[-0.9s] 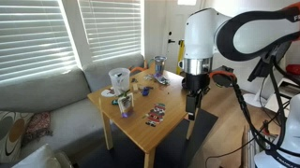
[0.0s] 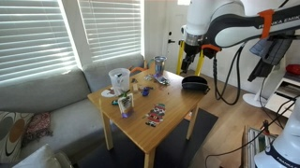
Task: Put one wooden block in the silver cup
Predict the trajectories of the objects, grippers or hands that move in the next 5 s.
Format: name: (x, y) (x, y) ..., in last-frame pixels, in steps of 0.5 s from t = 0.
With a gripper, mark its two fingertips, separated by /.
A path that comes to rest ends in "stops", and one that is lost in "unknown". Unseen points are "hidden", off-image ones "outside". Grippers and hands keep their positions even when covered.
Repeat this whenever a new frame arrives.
small wooden block: (148, 84) (148, 84) (148, 84) (148, 84) (148, 84) (148, 84) (148, 84) (149, 85) (152, 70) (151, 63) (155, 57)
gripper: (191, 62)/(185, 72) (171, 63)/(167, 72) (167, 66)/(165, 74) (167, 66)/(165, 74) (162, 70)/(162, 78) (154, 77)/(157, 84) (149, 82)/(152, 88) (149, 85)/(150, 87) (153, 70)/(153, 73) (152, 65)/(152, 67) (160, 44)/(158, 47)

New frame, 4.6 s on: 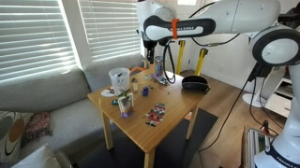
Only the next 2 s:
small wooden block: (151, 62) (156, 56) (161, 50) (163, 52) hidden
gripper: (153, 61)/(152, 63) (161, 42)/(159, 45) (165, 44)/(162, 46) (169, 52)/(166, 54) (166, 50)/(163, 51)

